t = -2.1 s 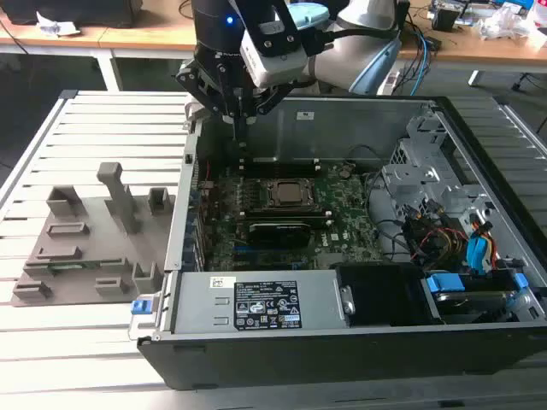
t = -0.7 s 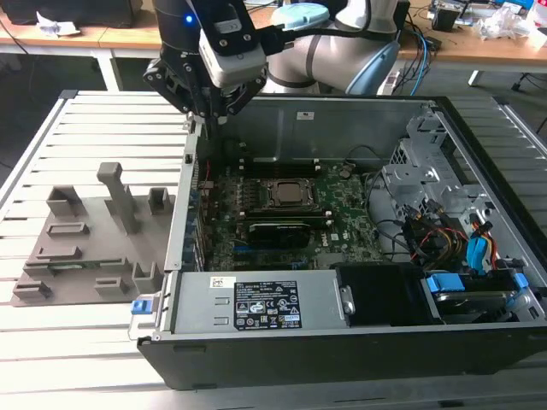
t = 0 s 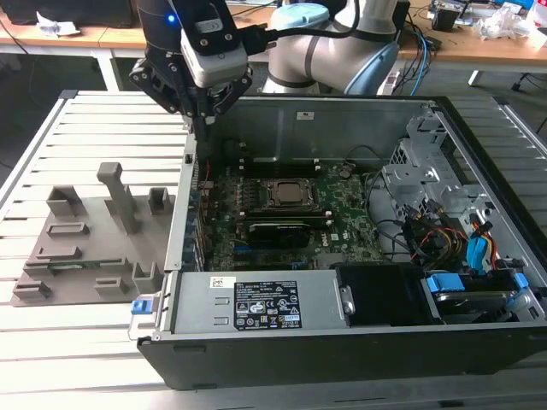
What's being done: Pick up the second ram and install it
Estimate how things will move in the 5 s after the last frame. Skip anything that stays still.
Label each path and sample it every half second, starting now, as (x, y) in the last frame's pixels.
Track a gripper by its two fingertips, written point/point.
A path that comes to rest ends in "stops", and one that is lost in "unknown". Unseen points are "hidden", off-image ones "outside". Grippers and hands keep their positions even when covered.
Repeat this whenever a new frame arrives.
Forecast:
gripper: (203, 151)/(203, 151) (199, 152)/(199, 151) (198, 152)/(197, 152) (194, 152)/(193, 152) (185, 152)/(184, 152) (175, 152)/(174, 152) (167, 153)/(166, 153) (158, 153)/(157, 153) (151, 153)/(151, 153) (144, 154)/(143, 154) (136, 154)/(135, 154)

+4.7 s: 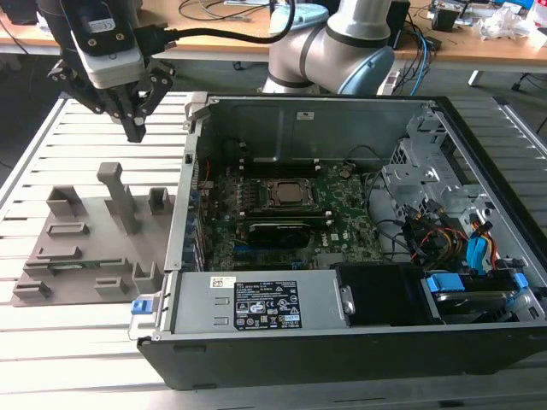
gripper: (140, 154)/(139, 154) (133, 154)/(133, 154) (124, 154)/(124, 154) (115, 155)/(114, 155) (108, 155)/(108, 155) (95, 155)/(95, 155) (89, 156)/(88, 156) (82, 156)/(82, 156) (74, 157)/(73, 157) (69, 157)/(68, 157) (64, 163)/(64, 163)

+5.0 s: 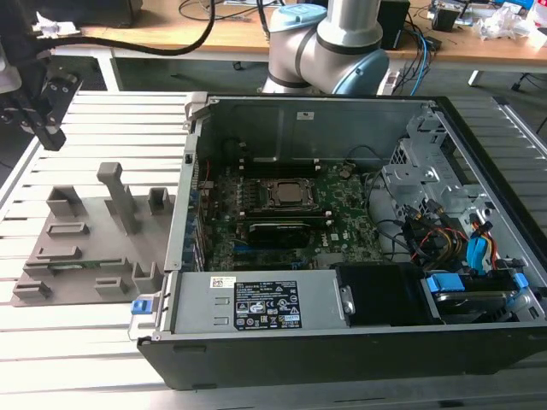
gripper: (64, 163)/(64, 163) (57, 175)/(56, 175) (50, 184)/(50, 184) (48, 188)/(48, 188) stops

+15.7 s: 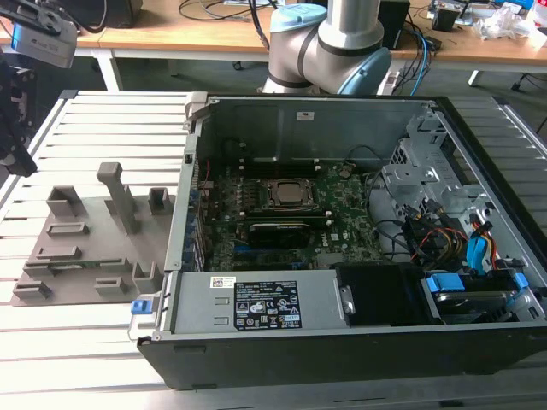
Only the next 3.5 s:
gripper: (37, 190)/(37, 190) (37, 190)/(37, 190) (37, 190)/(37, 190) (41, 184)/(32, 197) (43, 180)/(29, 201) (45, 183)/(32, 204) (46, 185)/(33, 206) (47, 187)/(35, 208)

